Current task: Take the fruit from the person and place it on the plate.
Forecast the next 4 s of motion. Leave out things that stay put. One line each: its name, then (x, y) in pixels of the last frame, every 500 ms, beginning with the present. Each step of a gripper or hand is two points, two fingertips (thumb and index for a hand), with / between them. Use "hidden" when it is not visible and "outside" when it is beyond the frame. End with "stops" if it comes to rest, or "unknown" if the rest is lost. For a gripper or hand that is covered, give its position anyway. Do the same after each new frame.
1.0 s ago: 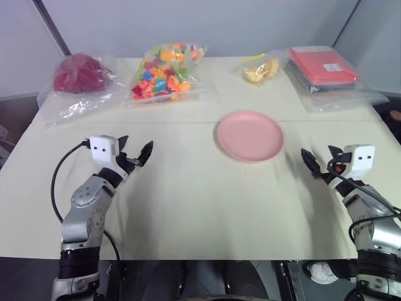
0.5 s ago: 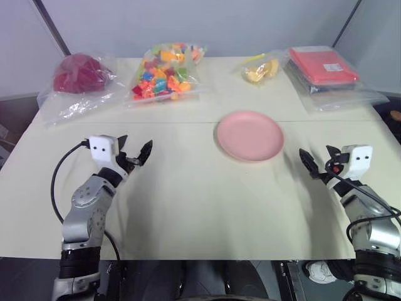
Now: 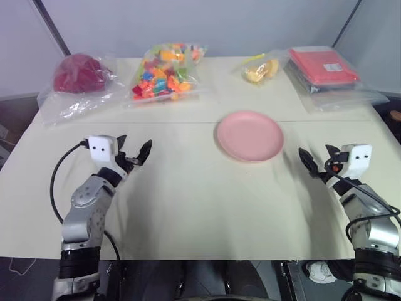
orange fruit: hidden hidden (320, 63) (312, 86) (316, 89) (318, 89) (323, 92) (323, 93) (277, 116)
left gripper: (127, 135)/(152, 139) (126, 133)/(151, 138) (125, 132)/(150, 137) (133, 128)/(156, 137) (157, 115)/(177, 135) (165, 115)/(183, 135) (165, 119)/(184, 139) (165, 120)/(184, 140) (159, 128)/(178, 147)
right gripper: (299, 148)/(326, 145) (299, 148)/(325, 145) (299, 148)/(326, 145) (299, 148)/(326, 145) (299, 133)/(326, 130) (299, 107)/(327, 105) (300, 93)/(330, 92) (302, 90)/(330, 91) (260, 116)/(283, 113)
person's hand: outside outside (335, 52)/(296, 50) (327, 72)/(281, 82) (329, 76)/(283, 87) (331, 77)/(284, 90) (336, 80)/(287, 90) (334, 79)/(286, 91) outside

